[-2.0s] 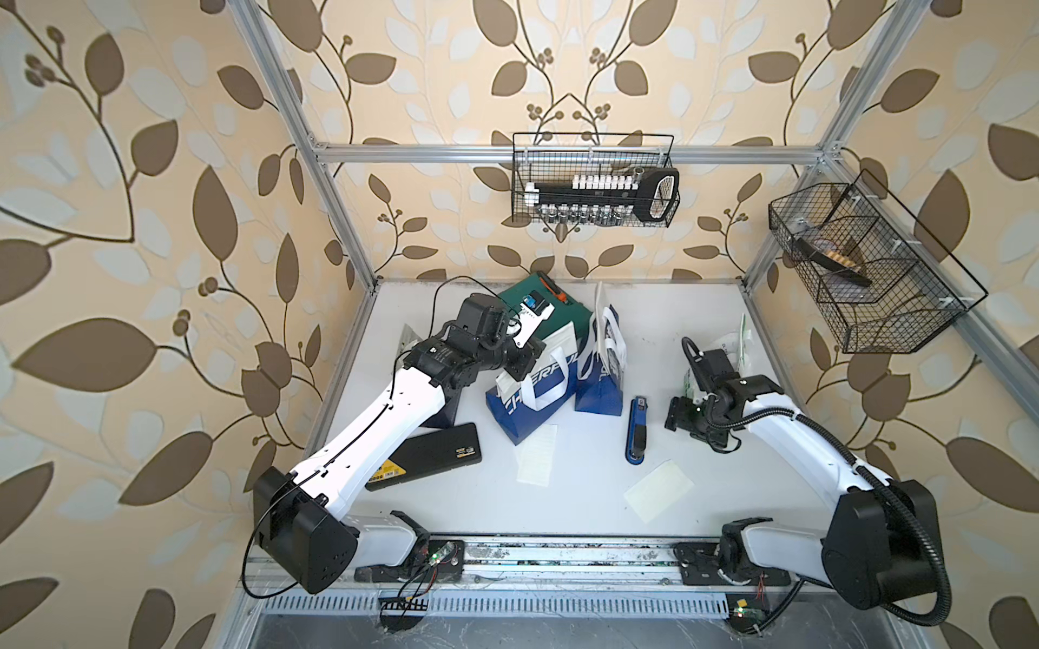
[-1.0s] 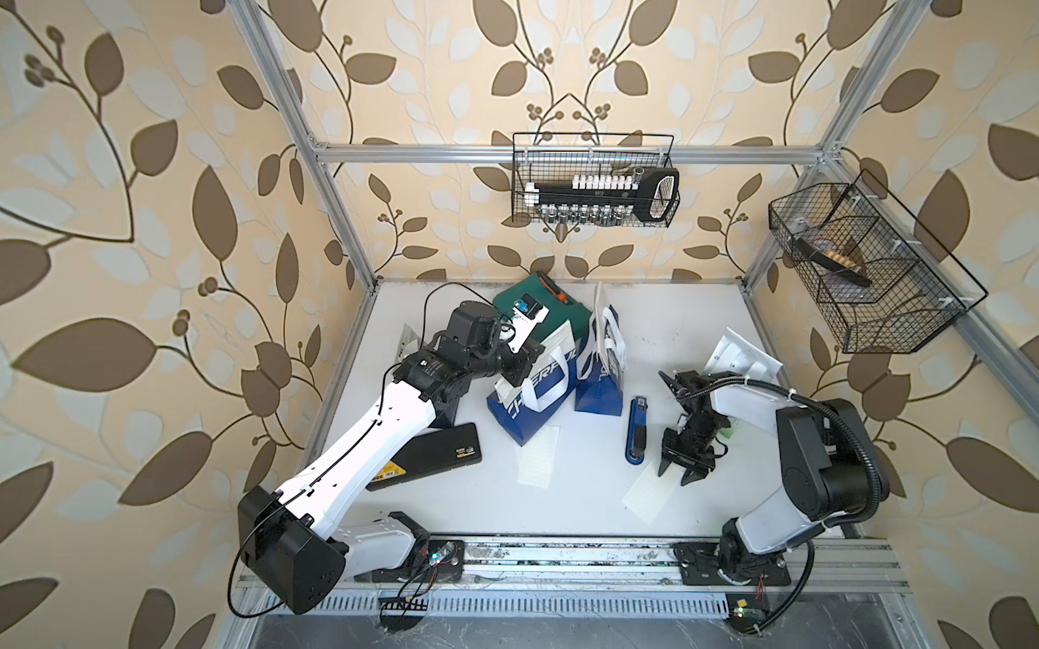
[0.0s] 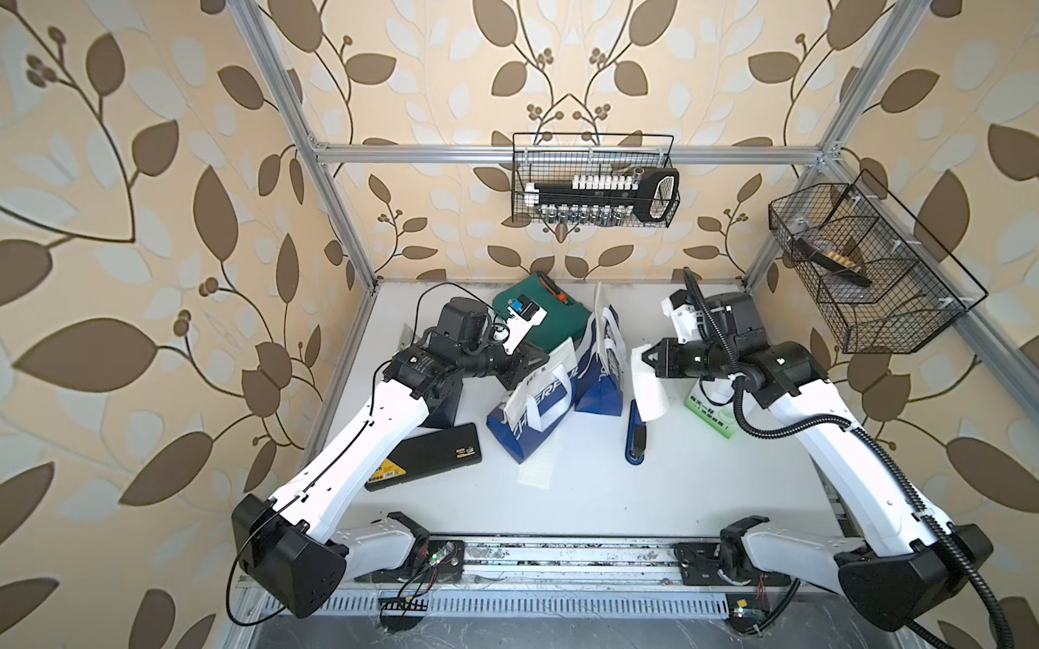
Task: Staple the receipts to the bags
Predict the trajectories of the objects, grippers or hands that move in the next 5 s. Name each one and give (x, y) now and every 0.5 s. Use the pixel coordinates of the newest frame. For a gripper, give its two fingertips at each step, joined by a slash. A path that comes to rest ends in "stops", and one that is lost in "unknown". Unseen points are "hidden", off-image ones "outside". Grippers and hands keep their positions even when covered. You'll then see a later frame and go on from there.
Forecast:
pale paper receipt: (648, 383) (572, 392) (542, 393) (539, 394) (537, 390) (537, 385) (537, 389) (536, 387) (536, 380) stops
robot's left gripper: (543, 354)/(548, 360) (530, 334)/(550, 356) (509, 354)/(531, 378) (503, 354)/(523, 374) (507, 360)/(521, 374) (514, 364)/(518, 367) stops
robot's right gripper: (643, 357)/(643, 357) (553, 366)/(553, 365) (527, 365)/(528, 364) (524, 368)/(524, 368) (521, 364)/(521, 364) (523, 357)/(523, 356) (525, 365)/(525, 364) (523, 358)/(524, 358) (524, 361)/(527, 359) (557, 357)/(572, 349) (532, 331)/(545, 319)

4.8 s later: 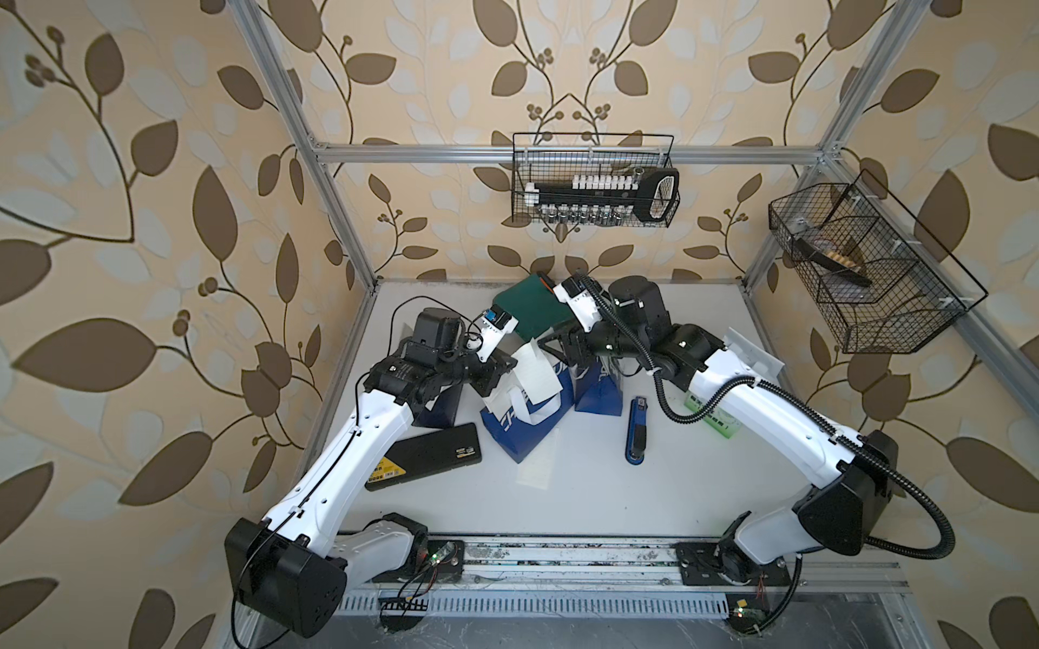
robot's right gripper: (540, 343)/(554, 331) (520, 342)/(535, 329) (531, 342)/(548, 328) (560, 365)/(572, 352) (547, 385)/(554, 377) (547, 376)/(556, 366) (540, 379)/(544, 373) (542, 378)/(542, 378) (539, 384)/(540, 384) (539, 383)/(540, 383) (569, 361)/(586, 350)

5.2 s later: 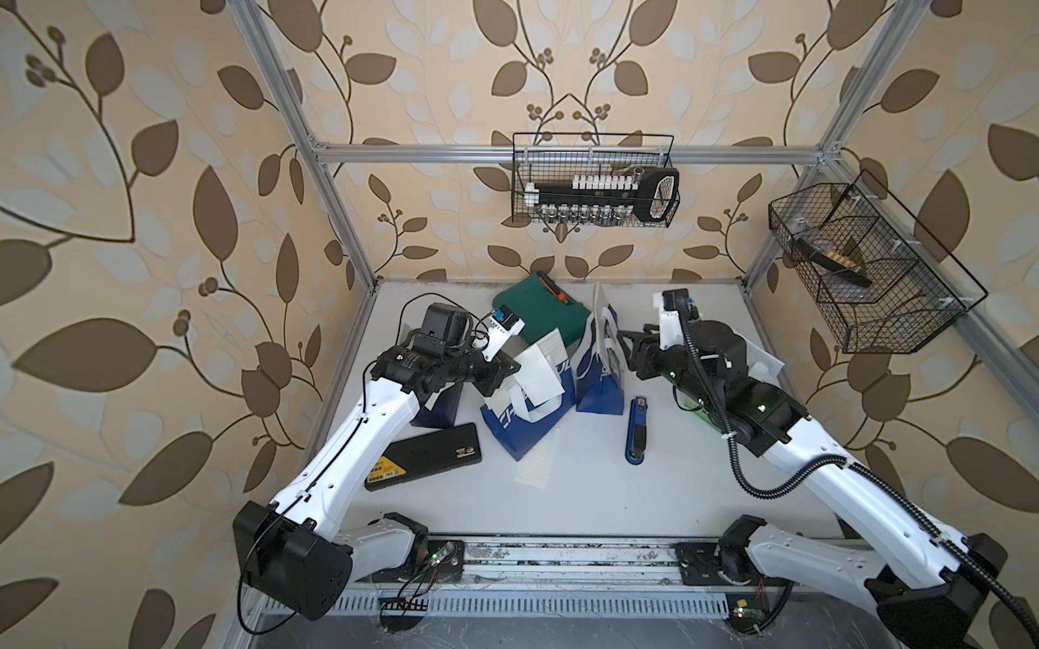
blue stapler: (636, 430) (638, 429) (651, 422) (620, 339) (566, 292) (543, 295) (535, 307) (538, 313) (536, 313) (534, 312) (542, 316)
robot's right gripper: (617, 334)/(641, 330) (631, 415)/(655, 417) (635, 424)/(644, 425) (655, 305)/(664, 306) (549, 298)/(556, 299) (543, 287)/(550, 288) (532, 299)/(539, 300) (534, 304)/(542, 305) (529, 306)/(537, 305) (529, 306)/(537, 304) (536, 313)/(544, 311)

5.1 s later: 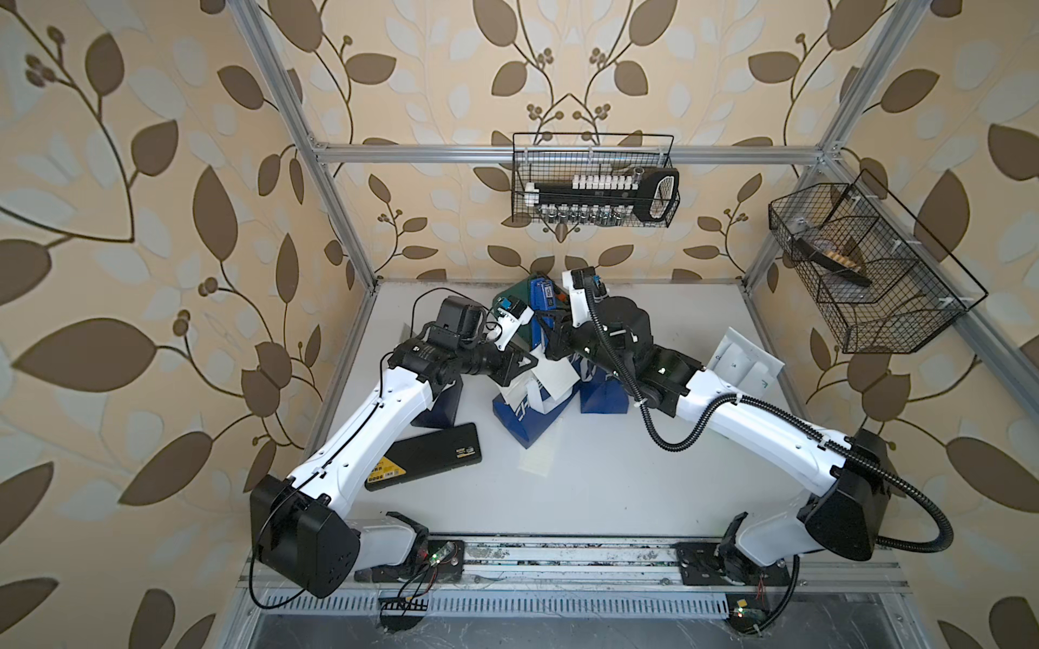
blue and white tote bag: (536, 391) (542, 404) (546, 405) (550, 407) (553, 407) (548, 406) (548, 399) (550, 391) stops
blue stapler: (545, 318) (541, 346) (543, 360) (545, 375) (551, 383) (545, 378) (545, 373) (547, 368) (550, 364) (553, 359) (571, 337)
robot's right gripper: (537, 314)/(545, 311) (532, 342)/(540, 338) (527, 365)/(545, 344) (571, 361)/(572, 325) (551, 393)/(542, 359) (540, 382)/(537, 370) (542, 373)/(543, 344) (553, 350)/(571, 322) (539, 355)/(555, 337) (536, 344)/(555, 329) (548, 338)/(555, 333)

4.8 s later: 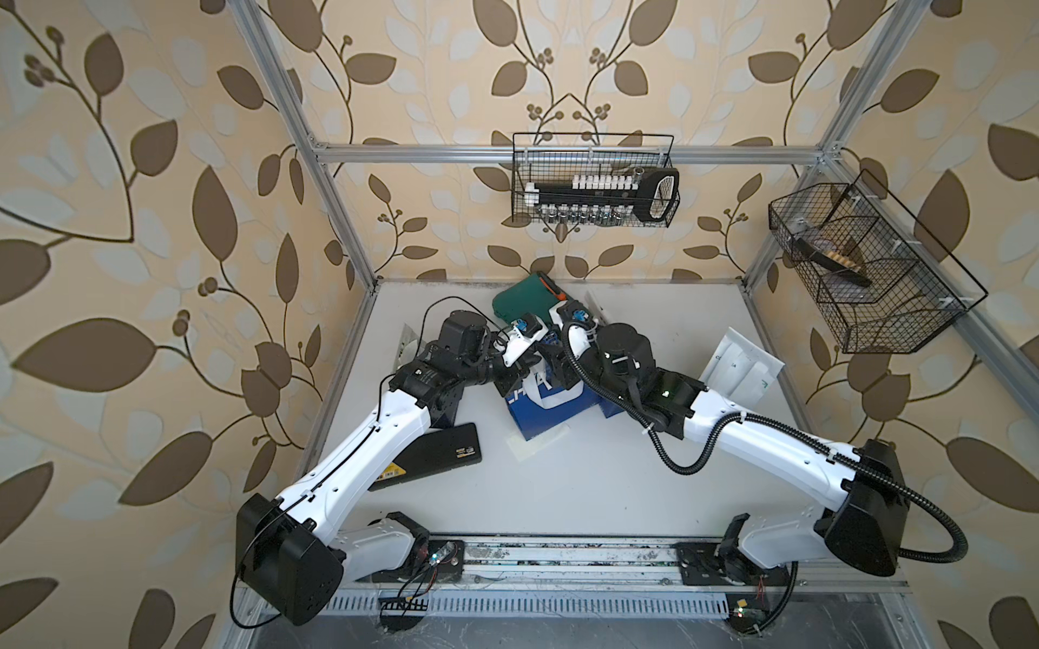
blue and white tote bag: (549, 386) (549, 383) (543, 377) (506, 366) (471, 349) (461, 337) stops
blue and white tote bag: (614, 362) (614, 362) (614, 362) (614, 362) (614, 362) (614, 361) (605, 358) (590, 352) stops
blue stapler: (555, 355) (595, 309) (612, 284) (614, 282) (629, 285) (653, 303) (648, 348) (628, 376) (644, 394) (643, 422) (643, 423)
pale paper receipt: hidden (555, 360) (547, 352) (510, 338) hidden hidden hidden (450, 300) stops
navy and white bag: (425, 383) (425, 383) (424, 383) (414, 385) (401, 387) stops
robot's left gripper: (539, 357)/(540, 358) (540, 354)/(541, 355) (535, 353)/(536, 354) (496, 340)/(497, 341) (457, 318)/(458, 319) (431, 274)/(478, 285) (525, 295)/(566, 308) (541, 334)/(578, 344) (509, 315)/(552, 325) (480, 317)/(524, 319) (445, 343)/(487, 330)
robot's right gripper: (539, 344)/(554, 333) (586, 307)/(593, 303) (619, 261)/(624, 260) (628, 267)/(634, 267) (631, 269)/(638, 270) (668, 267)/(677, 268) (658, 353)/(666, 354) (613, 359)/(620, 359) (651, 382)/(659, 384) (634, 397)/(654, 405) (557, 436)/(576, 420)

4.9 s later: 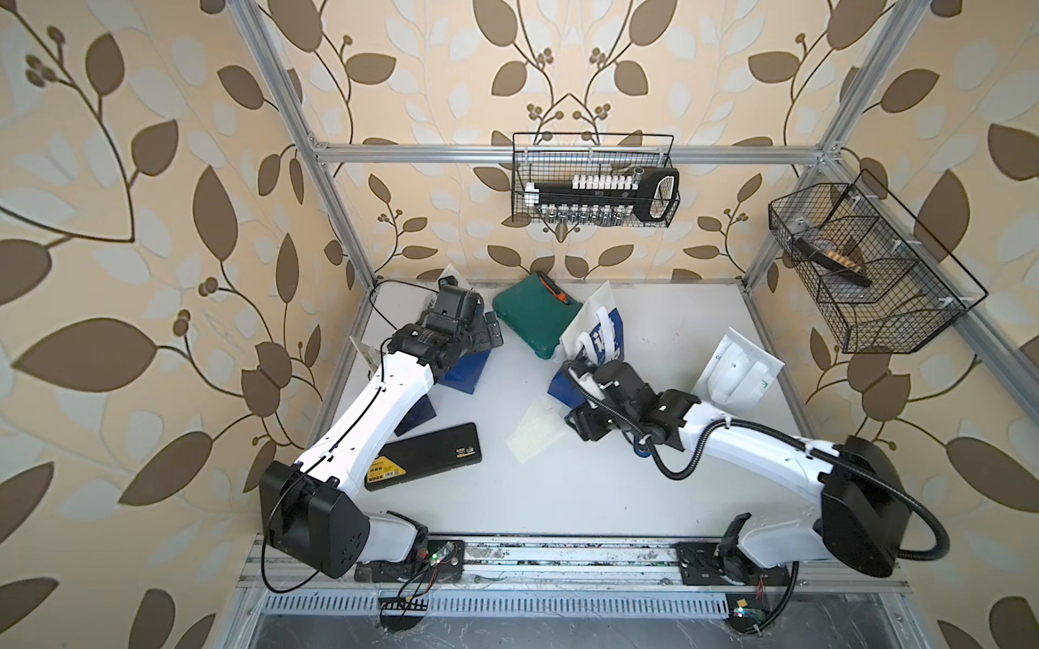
pale paper receipt: (537, 436) (534, 439) (530, 442) (529, 443) (531, 444) (530, 445) (531, 438) (538, 413) (546, 388) (548, 363) (534, 338)
robot's left gripper: (452, 339)/(494, 328) (438, 347)/(480, 332) (436, 347)/(478, 331) (436, 347)/(478, 333) (434, 349)/(476, 334) (434, 349)/(476, 334) (446, 347)/(488, 335) (499, 356)/(531, 364) (526, 367)/(546, 376) (544, 377)/(546, 378) (537, 338)/(537, 338)
robot's right gripper: (568, 418)/(589, 405) (542, 436)/(563, 420) (551, 435)/(563, 426) (558, 432)/(559, 432) (535, 455)/(555, 429) (547, 442)/(553, 435) (557, 436)/(557, 436) (567, 396)/(567, 395) (568, 391)/(568, 391) (569, 368)/(570, 367) (593, 335)/(601, 330)

